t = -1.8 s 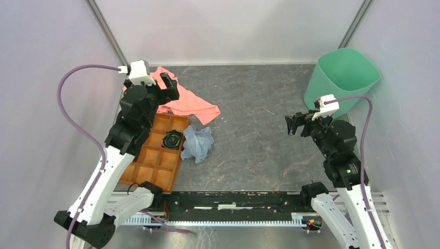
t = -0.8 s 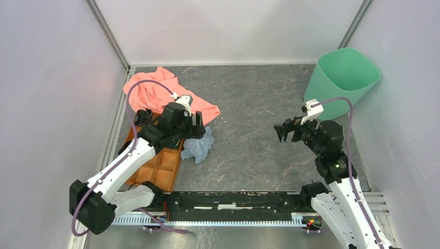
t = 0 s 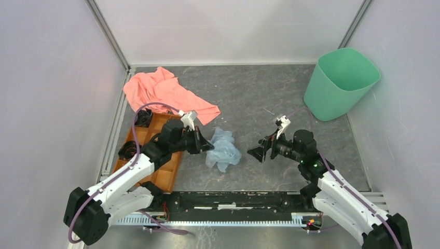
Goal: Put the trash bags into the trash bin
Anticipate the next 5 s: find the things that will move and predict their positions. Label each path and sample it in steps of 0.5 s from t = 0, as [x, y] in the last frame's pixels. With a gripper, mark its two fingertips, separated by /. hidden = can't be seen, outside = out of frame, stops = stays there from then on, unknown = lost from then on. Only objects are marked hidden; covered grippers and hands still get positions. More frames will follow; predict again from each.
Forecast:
translucent blue plastic trash bag: [223, 150] [223, 152] [223, 154] [222, 146] [224, 148] [228, 158] [230, 160] [229, 150] [231, 148] [233, 151] [236, 154]
robot's left gripper: [214, 147]/[214, 147] [217, 140]/[217, 140] [211, 159]/[211, 159] [212, 152]/[212, 152] [206, 124]/[215, 127] [207, 149]/[219, 151] [217, 160]/[224, 161] [221, 148]/[221, 148] [221, 150]/[221, 150] [222, 157]/[222, 157] [213, 142]/[213, 142]
robot's right gripper: [247, 151]/[258, 142] [240, 161]/[247, 151] [239, 162]/[248, 152] [235, 158]/[235, 158] [235, 155]/[235, 155] [239, 167]/[239, 167] [239, 167]/[239, 167] [241, 165]/[247, 155] [243, 155]/[252, 142] [246, 146]/[246, 146] [264, 140]/[264, 140]

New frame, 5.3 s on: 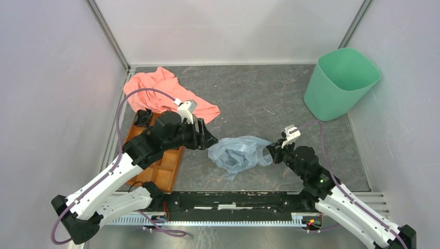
translucent blue plastic trash bag: [239, 154] [242, 152] [245, 148] [245, 146] [244, 143] [233, 142] [237, 141] [234, 136] [232, 130] [229, 129] [229, 145]
robot's left gripper: [206, 139]/[217, 140] [220, 154]/[230, 159] [231, 155]/[244, 160] [239, 147]/[242, 148] [226, 144]/[226, 144] [214, 142]/[214, 142] [230, 127]/[230, 127] [230, 130]/[230, 130] [232, 132]/[233, 133] [174, 119]/[187, 123] [202, 139]/[218, 143]
robot's right gripper: [266, 144]/[266, 144] [268, 145]/[268, 145] [269, 142]/[269, 142] [268, 142]/[268, 142] [277, 142]/[277, 142] [266, 150]/[266, 150] [266, 135]/[279, 129] [234, 151]/[241, 135] [236, 129]/[236, 129] [235, 127]/[235, 127] [239, 137]/[239, 137]

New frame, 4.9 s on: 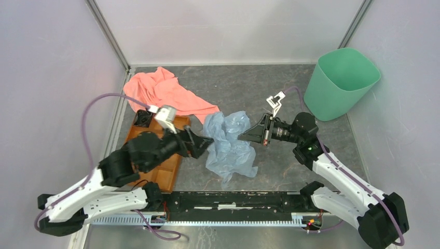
translucent blue plastic trash bag: [229, 145] [231, 147] [240, 145] [248, 145] [241, 143] [239, 137] [239, 134] [239, 136] stops
robot's left gripper: [197, 134]/[213, 138] [210, 145]/[210, 145] [206, 150]/[206, 150] [211, 148]/[211, 148] [208, 139]/[208, 139] [212, 148]/[212, 148] [212, 142]/[212, 142] stops
robot's right gripper: [239, 137]/[239, 137] [245, 138]/[245, 138] [260, 139]/[260, 139] [273, 131]/[284, 129] [268, 130]/[282, 125] [252, 144]/[262, 141] [268, 129]/[285, 124] [269, 151]/[285, 152] [265, 156]/[279, 156] [261, 154]/[267, 154] [263, 164]/[276, 163]

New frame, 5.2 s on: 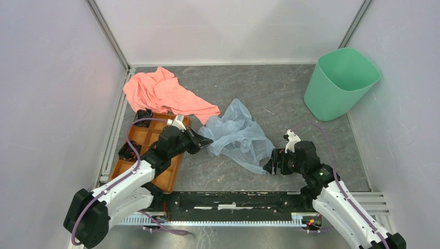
translucent blue plastic trash bag: [238, 137] [239, 134] [240, 131] [242, 131] [245, 131] [246, 132] [246, 132] [246, 132] [246, 132] [244, 129] [237, 114]
robot's left gripper: [212, 141]/[212, 141] [211, 142]/[213, 140] [199, 143]/[213, 141] [206, 145]/[224, 149] [224, 139]/[224, 139] [219, 145]/[219, 145] [211, 142]/[221, 144] [214, 159]/[229, 162] [206, 150]/[223, 149] [212, 145]/[213, 145] [219, 97]/[219, 97]
robot's right gripper: [263, 168]/[276, 166] [267, 160]/[267, 160] [276, 147]/[276, 147] [276, 146]/[276, 146] [281, 142]/[281, 142] [288, 133]/[288, 133] [286, 133]/[286, 133] [282, 132]/[282, 132] [282, 131]/[282, 131] [282, 133]/[282, 133] [271, 99]/[271, 99]

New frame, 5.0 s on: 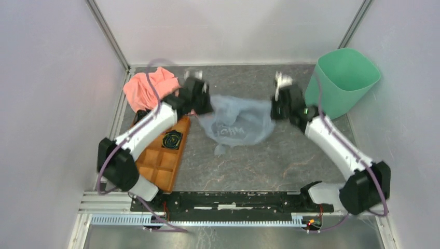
translucent blue plastic trash bag: [236, 122] [236, 107] [234, 95] [230, 61] [239, 105] [247, 80] [230, 120] [222, 133] [226, 131] stops
green plastic trash bin: [340, 83] [340, 83] [340, 83] [340, 83] [340, 83] [340, 83] [340, 83] [340, 83] [340, 83] [326, 86] [312, 88]
robot's left gripper: [215, 111]/[215, 111] [212, 75]/[212, 75] [217, 86]/[217, 86] [209, 106]/[209, 106] [196, 78]/[196, 78] [201, 130]/[201, 130] [205, 128]/[205, 128] [194, 117]/[194, 117] [196, 122]/[196, 122] [200, 127]/[200, 127] [201, 127]/[201, 127]
robot's right gripper: [272, 115]/[272, 115] [298, 81]/[298, 81] [276, 79]/[276, 79] [264, 118]/[264, 118] [289, 81]/[289, 81] [268, 131]/[268, 131] [242, 145]/[242, 145] [260, 109]/[282, 98] [286, 81]/[311, 77] [319, 74]/[340, 74] [323, 78]/[325, 78]

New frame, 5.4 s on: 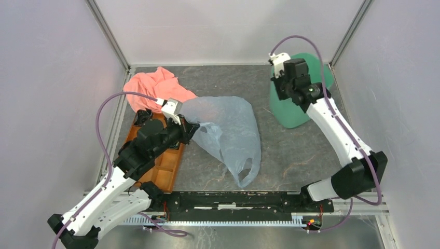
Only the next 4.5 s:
translucent blue plastic trash bag: [226, 133] [216, 131] [206, 134] [206, 133] [200, 130] [195, 141] [201, 150] [200, 148] stops
green plastic trash bin: [300, 90] [274, 108] [261, 107] stops
robot's left gripper: [199, 124]/[199, 124] [187, 120]/[187, 120] [186, 121]/[186, 121] [184, 117]/[184, 117] [179, 120]/[179, 120] [196, 133]/[196, 133] [205, 131]/[205, 131] [204, 130]/[204, 130] [202, 129]/[202, 129] [201, 125]/[201, 125]
robot's right gripper: [281, 90]/[281, 90] [247, 115]/[247, 115] [241, 121]/[253, 110] [234, 164]/[246, 145] [224, 167]/[227, 163] [215, 129]/[215, 128] [205, 147]/[209, 138] [201, 154]/[210, 136] [196, 147]/[210, 132] [190, 144]/[204, 135]

